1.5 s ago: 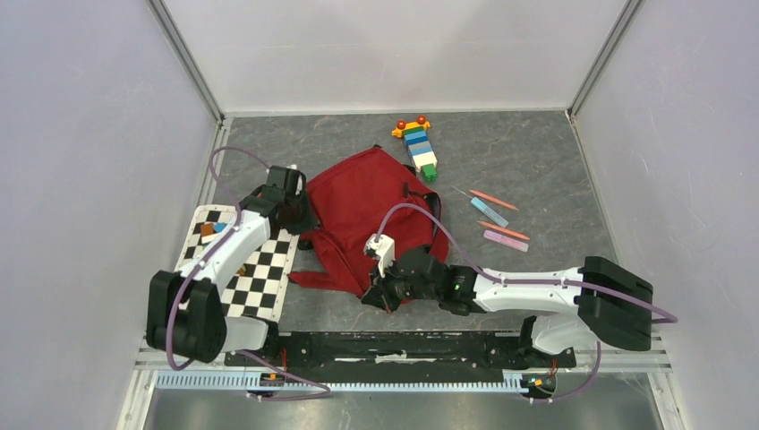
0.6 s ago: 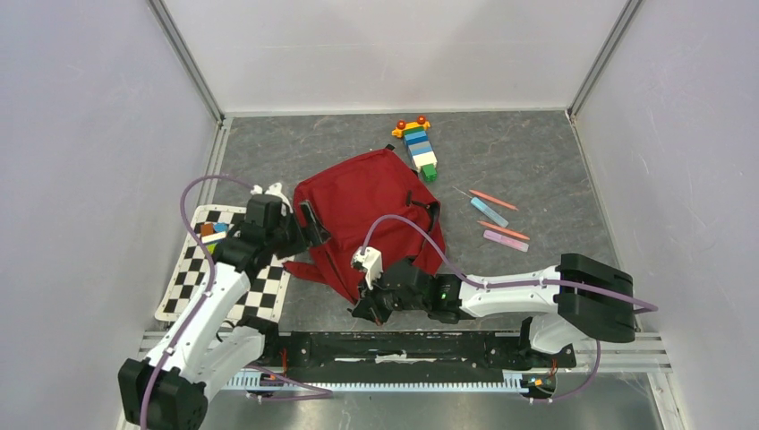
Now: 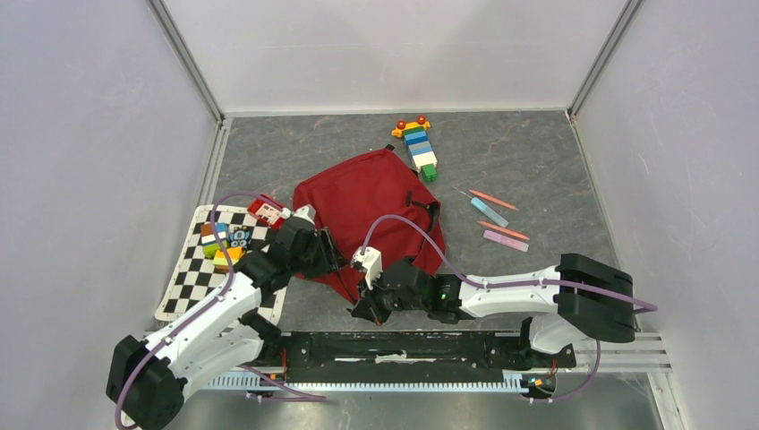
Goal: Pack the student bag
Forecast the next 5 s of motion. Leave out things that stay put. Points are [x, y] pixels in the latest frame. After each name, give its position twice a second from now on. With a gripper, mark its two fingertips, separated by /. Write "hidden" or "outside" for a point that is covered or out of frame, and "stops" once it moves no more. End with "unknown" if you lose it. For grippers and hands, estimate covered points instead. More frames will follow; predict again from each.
robot's left gripper: [333, 267]/[347, 262] [335, 262]/[335, 262] [323, 248]/[323, 248] [309, 236]/[325, 230] [319, 265]/[344, 256] [336, 273]/[342, 271] [334, 271]/[334, 271] [328, 272]/[328, 272] [309, 260]/[336, 253] [363, 250]/[386, 263] [381, 262]/[398, 276]
robot's right gripper: [352, 313]/[352, 313] [355, 309]/[355, 309] [363, 296]/[363, 296] [363, 294]/[363, 294] [357, 299]/[357, 299] [356, 301]/[356, 301] [365, 288]/[365, 288] [397, 260]/[397, 260] [402, 255]/[402, 255] [407, 254]/[407, 254] [410, 253]/[410, 253]

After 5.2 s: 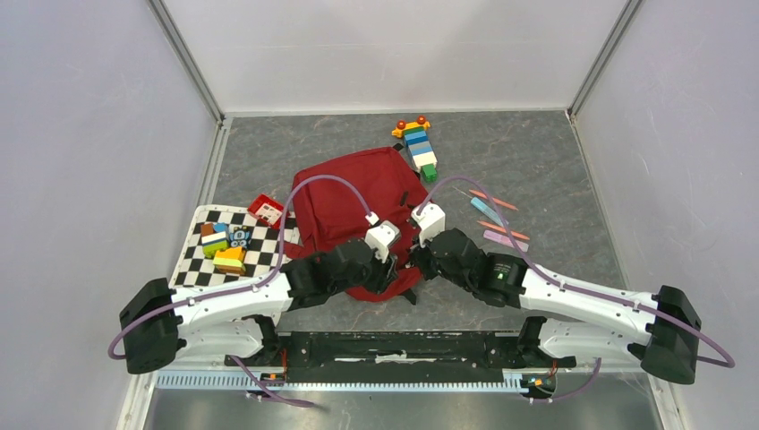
red backpack: [361, 223] [359, 224] [358, 225] [359, 227] [359, 227] [361, 233] [362, 241] [362, 247] stops
robot's left gripper: [387, 266]/[397, 274] [380, 268]/[380, 268] [361, 272]/[364, 274] [384, 249]/[410, 262] [413, 256]/[413, 257] [417, 282]/[417, 282] [410, 296]/[410, 296] [398, 307]/[398, 307] [399, 312]/[399, 312] [387, 265]/[420, 276] [399, 218]/[420, 225]
robot's right gripper: [411, 253]/[411, 253] [427, 238]/[427, 238] [431, 225]/[431, 225] [429, 235]/[429, 235] [433, 240]/[433, 240] [437, 244]/[437, 244] [435, 241]/[435, 241] [427, 234]/[427, 234] [422, 231]/[422, 231] [441, 219]/[471, 206] [458, 224]/[490, 217]

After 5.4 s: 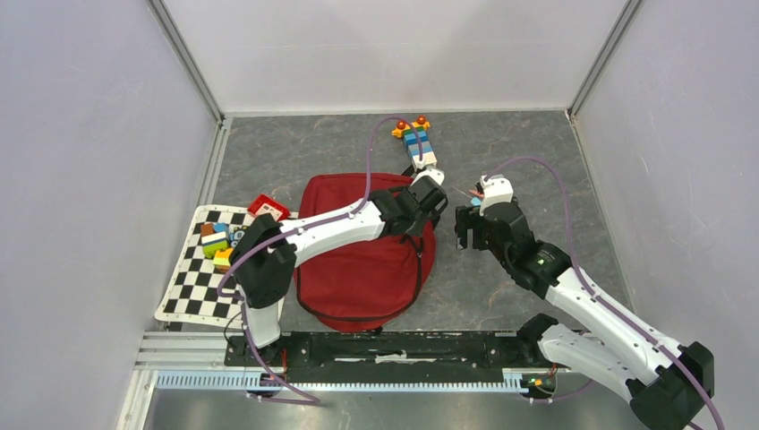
robot's left gripper: [407, 220]/[416, 224] [404, 232]/[414, 237] [406, 232]/[415, 236] [403, 235]/[404, 235] [400, 225]/[400, 225] [389, 227]/[389, 227] [387, 229]/[387, 229] [387, 226]/[387, 226] [379, 224]/[379, 224] [337, 220]/[337, 220] [307, 228]/[307, 228]
robot's right gripper: [457, 227]/[490, 221] [453, 234]/[485, 227] [450, 236]/[481, 229] [448, 237]/[478, 230] [440, 239]/[468, 232] [413, 245]/[429, 238] [397, 250]/[411, 245] [392, 248]/[404, 244] [401, 244]/[401, 244] [408, 243]/[408, 243] [409, 239]/[409, 239]

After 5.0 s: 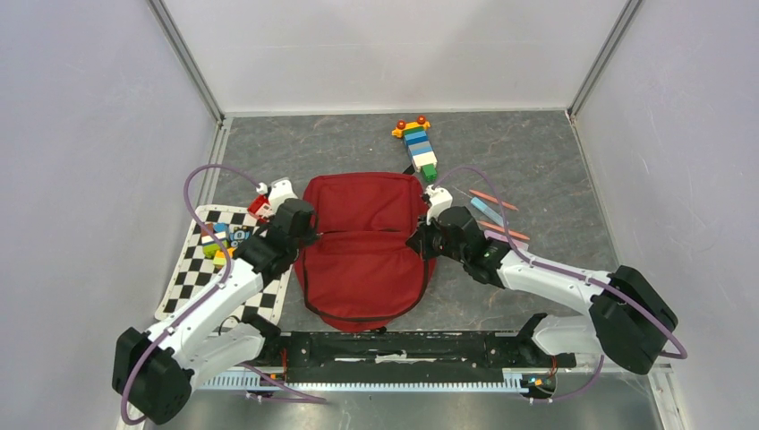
red backpack: [364, 251] [375, 234] [383, 228] stops
robot's left gripper: [307, 227]/[307, 227] [330, 244]/[330, 244] [360, 262]/[361, 262] [352, 236]/[377, 240] [347, 232]/[374, 236] [339, 233]/[368, 237] [354, 218]/[386, 228] [363, 211]/[394, 219] [352, 204]/[384, 210] [350, 204]/[364, 207] [372, 197]/[372, 197]
robot's right gripper: [409, 240]/[409, 240] [413, 211]/[413, 211] [409, 196]/[412, 194] [413, 215]/[437, 206] [391, 220]/[415, 216] [392, 232]/[417, 228] [397, 237]/[422, 236] [396, 238]/[420, 238] [397, 239]/[420, 239] [400, 241]/[424, 239] [411, 229]/[440, 218]

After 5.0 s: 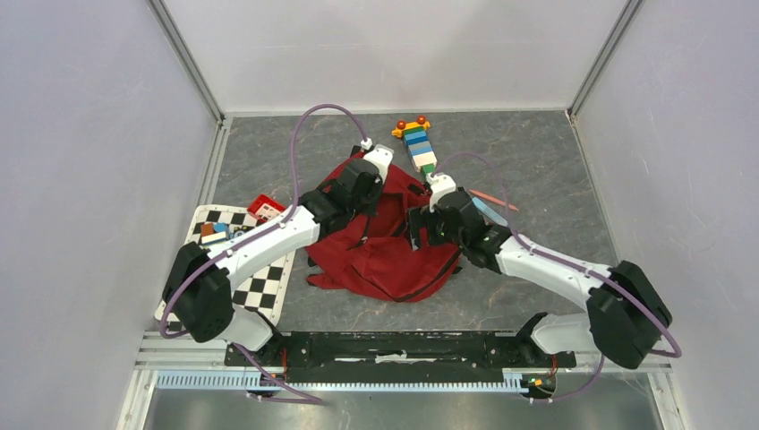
light blue highlighter: [489, 211] hidden hidden [489, 211] [485, 213] [484, 196] [437, 202] [407, 222] [391, 214] [372, 214] [373, 215]
robot's right gripper: [407, 233]/[435, 222] [457, 211]/[489, 203] [476, 212]/[500, 207] [478, 215]/[496, 208] [482, 213]/[488, 211] [488, 197]/[489, 196] [430, 199]/[433, 198] [405, 226]/[408, 224] [388, 209]/[391, 209] [367, 206]/[370, 206] [366, 206]/[379, 204]

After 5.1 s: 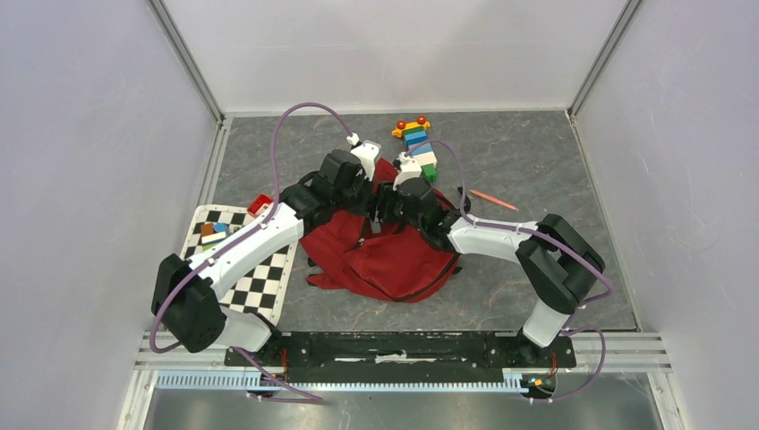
orange pen: [493, 200] [493, 200] hidden [493, 200] [493, 200] [493, 204] [492, 210] [473, 209] [452, 207] [421, 228] [411, 238]
robot's right gripper: [366, 206]/[379, 204] [390, 215]/[411, 208] [472, 210]/[506, 207] [481, 205]/[509, 194] [484, 194]/[504, 184] [483, 204]/[496, 198] [489, 206]/[491, 205] [491, 211]/[491, 211] [457, 199]/[457, 199] [408, 230]/[408, 230] [406, 244]/[414, 241]

